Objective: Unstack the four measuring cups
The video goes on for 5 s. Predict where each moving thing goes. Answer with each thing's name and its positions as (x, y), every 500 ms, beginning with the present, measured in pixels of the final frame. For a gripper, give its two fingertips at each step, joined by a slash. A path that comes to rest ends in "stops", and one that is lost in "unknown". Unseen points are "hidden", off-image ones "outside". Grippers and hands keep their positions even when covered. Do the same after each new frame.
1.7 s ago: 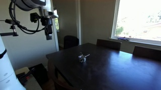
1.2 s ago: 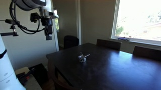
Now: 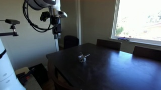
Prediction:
gripper: (59, 38)/(56, 39) (61, 38)/(58, 38) (71, 35)/(66, 36) (78, 40)/(73, 40) (79, 41)/(74, 41) (83, 45)/(77, 45) (88, 49)/(80, 49) (89, 50)/(81, 50) (89, 53)/(81, 54) (89, 55)/(82, 55) (88, 55)/(83, 54)

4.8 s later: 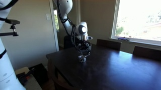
small steel measuring cup: (84, 57) (84, 57) (84, 57) (83, 57) (83, 57) (82, 56) (83, 52) (89, 53) (91, 57) (94, 61) (92, 63)
gripper: (88, 56)/(82, 54) (90, 55)/(85, 53) (90, 56)/(86, 54) (89, 57)/(86, 55) (89, 56)/(88, 55) (88, 54)/(86, 53) (89, 50)/(88, 49) (95, 51)/(94, 50) (99, 57)/(98, 56) (99, 59)/(98, 58) (98, 61)/(96, 61)

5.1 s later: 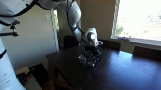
gripper: (97, 61)/(95, 61) (97, 60)/(92, 59) (93, 55)/(86, 55) (91, 55)/(83, 56) (90, 56)/(81, 58) (88, 57)/(79, 58) (85, 53)/(78, 55) (84, 51)/(77, 53) (84, 52)/(77, 54) (83, 55)/(79, 56) (82, 56)/(81, 57)

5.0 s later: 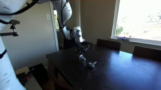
small steel measuring cup: (81, 57) (83, 57) (81, 55) (79, 52) (79, 50) (82, 49) (84, 52) (83, 54) (82, 55) (80, 55) (79, 55)
medium steel measuring cup: (82, 59) (84, 59) (82, 57) (80, 54) (81, 52) (83, 50) (85, 54) (85, 56) (83, 57) (82, 57) (81, 56)
gripper: (82, 56)/(81, 57) (83, 55)/(82, 55) (82, 53)/(81, 53) (80, 50)/(79, 50) (80, 47)/(79, 47) (83, 45)/(83, 46) (85, 49)/(85, 49) (85, 53)/(85, 53) (83, 53)/(83, 53) (80, 54)/(80, 55) (81, 51)/(77, 52)

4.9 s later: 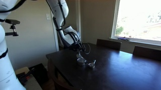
medium steel measuring cup: (80, 57) (83, 56) (83, 56) (83, 56) (83, 56) (83, 56) (83, 56) (84, 56) (86, 56) (87, 57) (88, 57)
gripper: (81, 52)/(78, 53) (80, 49)/(74, 51) (81, 50)/(75, 52) (83, 52)/(77, 53) (85, 51)/(78, 52) (87, 51)/(80, 51) (89, 51)/(82, 52) (90, 54)/(83, 55) (90, 54)/(84, 56) (95, 53)/(88, 55) (94, 52)/(87, 54)

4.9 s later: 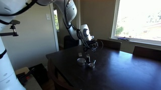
small steel measuring cup: (80, 55) (80, 55) (80, 55) (80, 55) (80, 55) (80, 55) (80, 55) (80, 55) (81, 53) (84, 55) (84, 55)
gripper: (95, 52)/(88, 54) (91, 51)/(85, 52) (86, 50)/(80, 51) (83, 51)/(76, 52) (81, 53)/(74, 54) (82, 53)/(75, 53) (83, 53)/(77, 54) (83, 55)/(78, 55) (82, 54)/(80, 54) (82, 51)/(82, 51) (84, 51)/(84, 51)

